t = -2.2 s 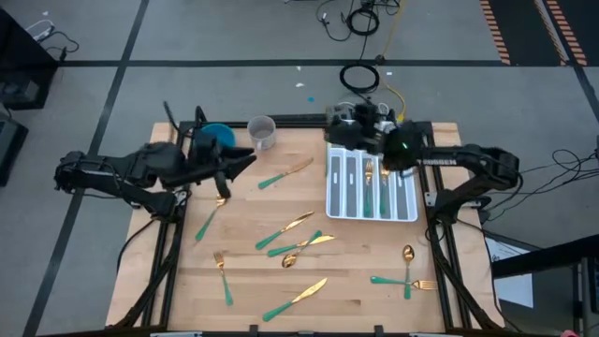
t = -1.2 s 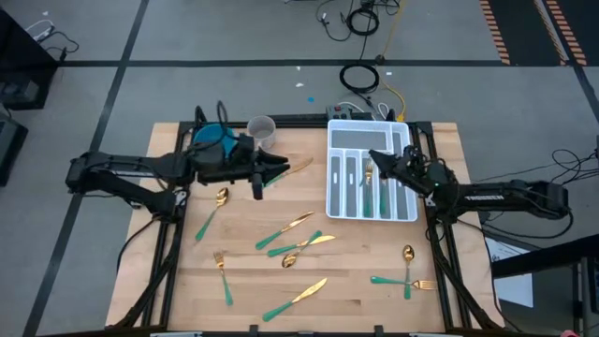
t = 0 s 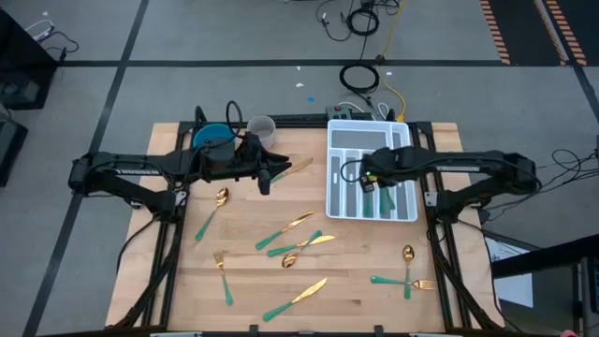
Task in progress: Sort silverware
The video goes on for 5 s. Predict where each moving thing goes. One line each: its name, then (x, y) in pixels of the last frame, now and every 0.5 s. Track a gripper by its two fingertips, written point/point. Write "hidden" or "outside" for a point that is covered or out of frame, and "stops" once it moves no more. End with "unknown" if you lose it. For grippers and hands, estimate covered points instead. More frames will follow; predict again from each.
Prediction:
gold fork with green handle: (384, 184) (380, 176) (380, 172) (381, 169) (380, 177) (372, 183) (371, 185) stops
robot's left gripper: (289, 159)/(292, 164) (289, 160)/(292, 165) (289, 167)/(291, 172) (288, 170)/(291, 175) (288, 170)/(291, 175) (288, 170)/(291, 175) (288, 171)/(290, 176) (265, 157)/(269, 162) (249, 168)/(254, 172) (230, 170)/(235, 174) (229, 168)/(233, 173)
robot's right gripper: (381, 178)/(381, 178) (378, 170)/(378, 170) (377, 165)/(377, 165) (378, 167)/(378, 167) (377, 174)/(377, 174) (372, 180)/(373, 176) (363, 176)/(365, 170) (349, 143)/(354, 137) (327, 151)/(328, 142) (287, 165)/(286, 156) (277, 165)/(276, 157)

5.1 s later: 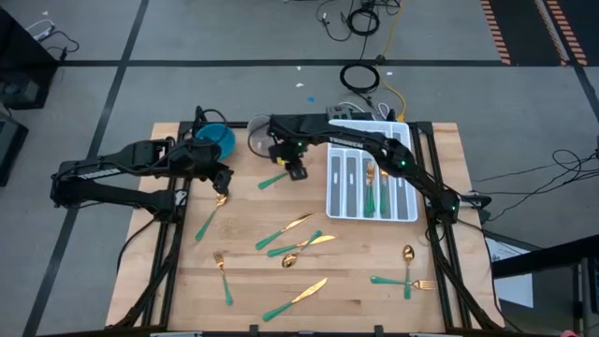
robot's right gripper: (286, 168)/(284, 160) (287, 175)/(284, 168) (289, 176)/(286, 169) (287, 179)/(284, 172) (287, 177)/(285, 173) (289, 176)/(289, 176) (290, 174)/(290, 174) (282, 180)/(279, 172) (281, 187)/(277, 178) (285, 188)/(284, 183) (285, 185)/(285, 185)

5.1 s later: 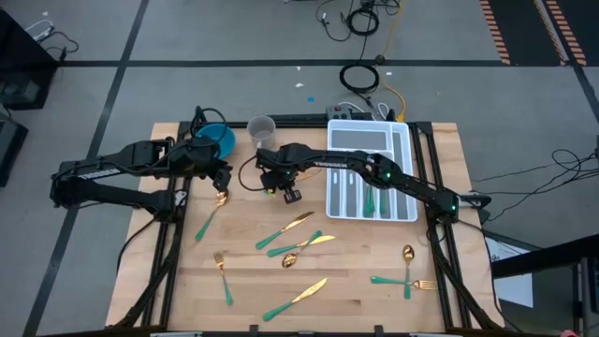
gold knife with green handle: (293, 182) (296, 182) (297, 182) (297, 182) (297, 182) (296, 183) (295, 183) (296, 182) (299, 172) (314, 161) (332, 157)
robot's right gripper: (285, 185)/(285, 185) (283, 181)/(283, 180) (292, 180)/(291, 178) (292, 184)/(289, 174) (290, 189)/(287, 181) (292, 190)/(292, 190) (288, 188)/(288, 188) (284, 187)/(284, 187) (289, 174)/(289, 174) (309, 158)/(309, 158) (321, 156)/(321, 156)

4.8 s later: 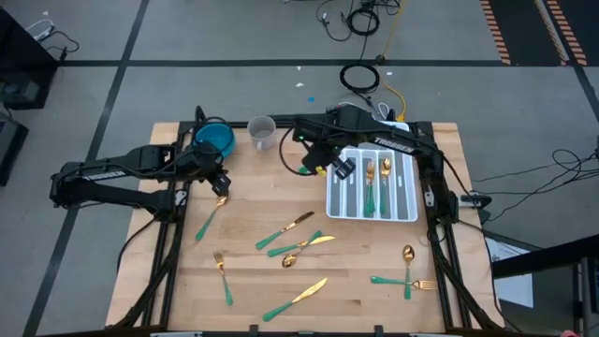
gold knife with green handle: (327, 156) (341, 158) (355, 159) (370, 161) (353, 172) (351, 187) stops
robot's right gripper: (321, 156)/(321, 156) (331, 162)/(331, 162) (376, 173)/(376, 173) (361, 173)/(361, 173) (351, 183)/(351, 183) (349, 195)/(349, 195) (350, 198)/(350, 198) (354, 203)/(354, 203) (354, 203)/(350, 202) (355, 197)/(348, 194) (375, 204)/(374, 196)

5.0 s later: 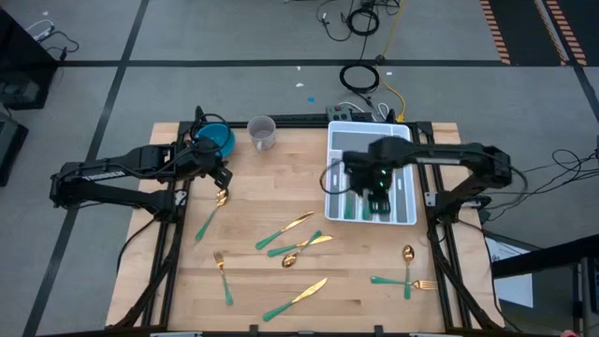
gold spoon with green handle: (408, 271) (408, 271) (408, 271) (408, 271) (408, 271) hidden hidden hidden hidden (387, 249) (385, 215)
robot's right gripper: (375, 204)/(374, 196) (393, 250)/(399, 246) (399, 268)/(409, 265) (407, 266)/(420, 263) (400, 266)/(412, 264) (404, 266)/(407, 265) (405, 266)/(405, 266) (403, 257)/(403, 257) (398, 250)/(398, 250) (382, 242)/(382, 242) (385, 210)/(385, 210)

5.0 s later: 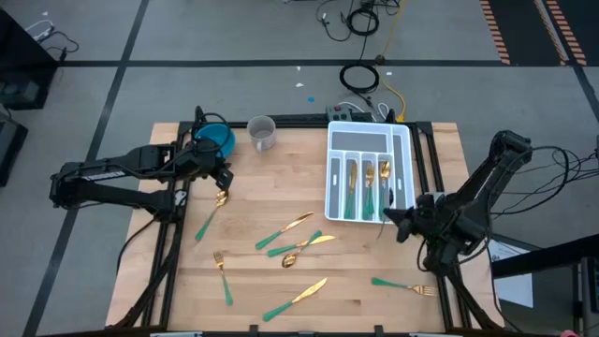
gold spoon with green handle: (385, 215) (393, 201) (400, 189) (400, 184) (405, 181) (418, 182) (426, 180) (435, 177) (405, 174) (373, 137) (379, 160)
robot's left gripper: (226, 160)/(231, 164) (239, 158)/(244, 162) (239, 159)/(244, 163) (243, 159)/(248, 163) (249, 162)/(254, 166) (257, 166)/(261, 170) stops
robot's right gripper: (385, 210)/(385, 210) (397, 197)/(397, 197) (400, 182)/(400, 182) (401, 177)/(401, 177) (406, 170)/(406, 170) (414, 180)/(414, 180) (420, 167)/(420, 167) (458, 164)/(458, 164) (408, 170)/(408, 170) (366, 141)/(366, 141) (369, 153)/(369, 153)

